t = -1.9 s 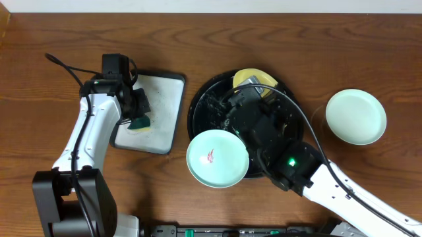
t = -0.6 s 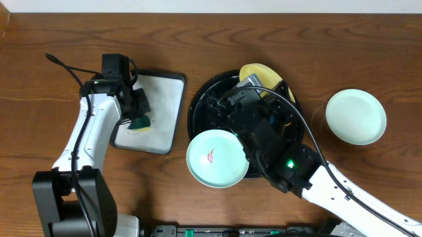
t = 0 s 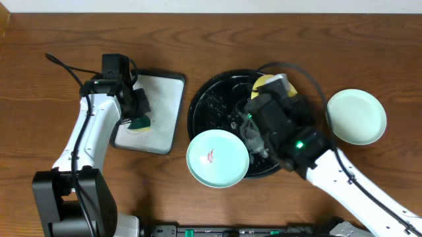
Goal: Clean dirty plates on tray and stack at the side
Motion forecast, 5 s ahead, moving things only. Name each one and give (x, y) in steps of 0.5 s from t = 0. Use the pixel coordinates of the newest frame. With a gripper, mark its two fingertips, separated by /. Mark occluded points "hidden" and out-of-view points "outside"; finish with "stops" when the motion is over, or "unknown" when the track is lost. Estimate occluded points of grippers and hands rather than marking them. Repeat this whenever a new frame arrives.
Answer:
yellow plate: (278, 100) (318, 107) (358, 113) stops
mint green plate: (218, 159) (218, 159) (218, 159) (218, 159) (218, 158) (218, 158) (222, 158) (228, 159) (228, 159) (236, 144) (248, 124)
robot's right gripper: (298, 97)/(298, 97) (345, 106)/(345, 106) (388, 130)/(388, 131) (361, 108)/(373, 119) (264, 143)/(277, 141) (244, 162)/(250, 162) (256, 137)/(256, 137) (257, 139)/(267, 138) (254, 160)/(256, 160) (265, 135)/(265, 135) (273, 125)/(281, 127)

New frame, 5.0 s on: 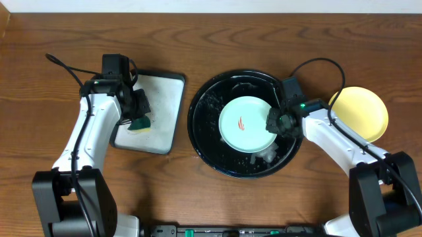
green and yellow sponge: (139, 117) (139, 117) (139, 117) (150, 124) (150, 122) (146, 117) (146, 111) (161, 105) (222, 106) (237, 121) (247, 121)
robot's left gripper: (137, 112)/(139, 111) (136, 112)/(139, 111) (136, 112)/(139, 111) (147, 121)/(150, 120) (148, 121)/(151, 120) (144, 113)/(146, 112) (143, 108)/(145, 108) (156, 98)/(159, 97) (232, 107)/(234, 107) (233, 117)/(235, 118) (248, 116)/(250, 116)
robot's right gripper: (273, 125)/(281, 127) (277, 114)/(286, 114) (274, 120)/(274, 120) stops

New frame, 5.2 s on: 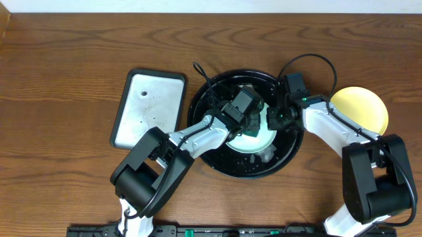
mint green plate: (247, 124) (247, 124) (247, 124) (246, 124) (245, 124) (245, 124) (245, 124) (245, 124) (244, 123) (244, 123) (249, 115)
green and yellow sponge: (251, 122) (241, 117) (241, 115) (235, 119) (229, 122) (238, 121) (247, 126) (234, 120) hidden hidden hidden
robot's left gripper: (253, 117)/(255, 117) (235, 110)/(237, 111) (240, 111)/(243, 111) (250, 127)/(252, 127) (226, 122)/(228, 121) (241, 117)/(244, 116) (246, 127)/(248, 126) (225, 116)/(228, 116) (215, 97)/(217, 97) (192, 87)/(195, 87) (139, 106)/(142, 106)
robot's right gripper: (274, 121)/(274, 121) (274, 121)/(274, 121) (274, 122)/(274, 122) (274, 122)/(274, 122) (273, 123)/(273, 123) (272, 123)/(272, 123) (273, 123)/(273, 123) (273, 124)/(273, 124) (272, 124)/(272, 124) (272, 124)/(272, 124) (284, 109)/(284, 109)

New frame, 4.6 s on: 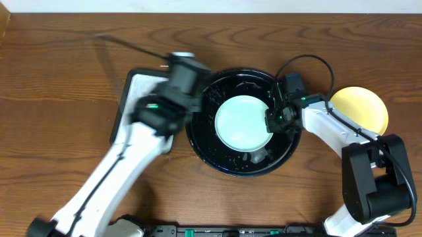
mint green plate: (244, 123) (251, 113) (256, 107) (258, 109) (259, 110) (260, 109) (261, 109) (261, 109) (261, 109) (271, 107) (328, 98)
robot's left gripper: (174, 87)/(177, 87) (138, 110)/(141, 110) (140, 114)/(143, 114) stops
robot's right gripper: (273, 124)/(273, 124) (286, 103)/(286, 103) (281, 94)/(281, 94) (275, 98)/(275, 98) (275, 98)/(275, 98) (276, 98)/(276, 98) (277, 98)/(277, 98) (277, 98)/(277, 98) (277, 98)/(277, 98) (282, 100)/(282, 100) (358, 101)/(358, 101)

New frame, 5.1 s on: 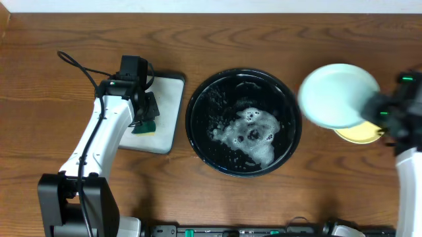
mint green plate: (339, 96) (354, 110) (361, 117) (358, 114) stops
green and yellow sponge: (144, 120) (144, 120) (144, 118) (147, 116) (155, 120) stops
robot's left gripper: (138, 115)/(146, 113) (139, 115)/(146, 113) (139, 115)/(145, 113) (140, 110)/(149, 108) (127, 107)/(153, 103) (109, 127)/(141, 122) stops
robot's right gripper: (377, 106)/(377, 106) (400, 134)/(400, 134) (383, 101)/(393, 113) (313, 103)/(329, 104) (282, 120)/(298, 116) (255, 140)/(283, 115) (258, 152)/(285, 129) (288, 125)/(326, 101) (298, 141)/(337, 125) (294, 139)/(332, 126) (290, 144)/(325, 130)

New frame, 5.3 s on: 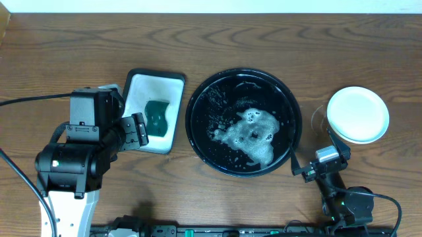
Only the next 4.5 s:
robot's left gripper: (109, 128)/(141, 123) (109, 128)/(141, 123) (103, 105)/(135, 100) (112, 131)/(141, 129) (122, 133)/(149, 131) (124, 135)/(151, 133) stops

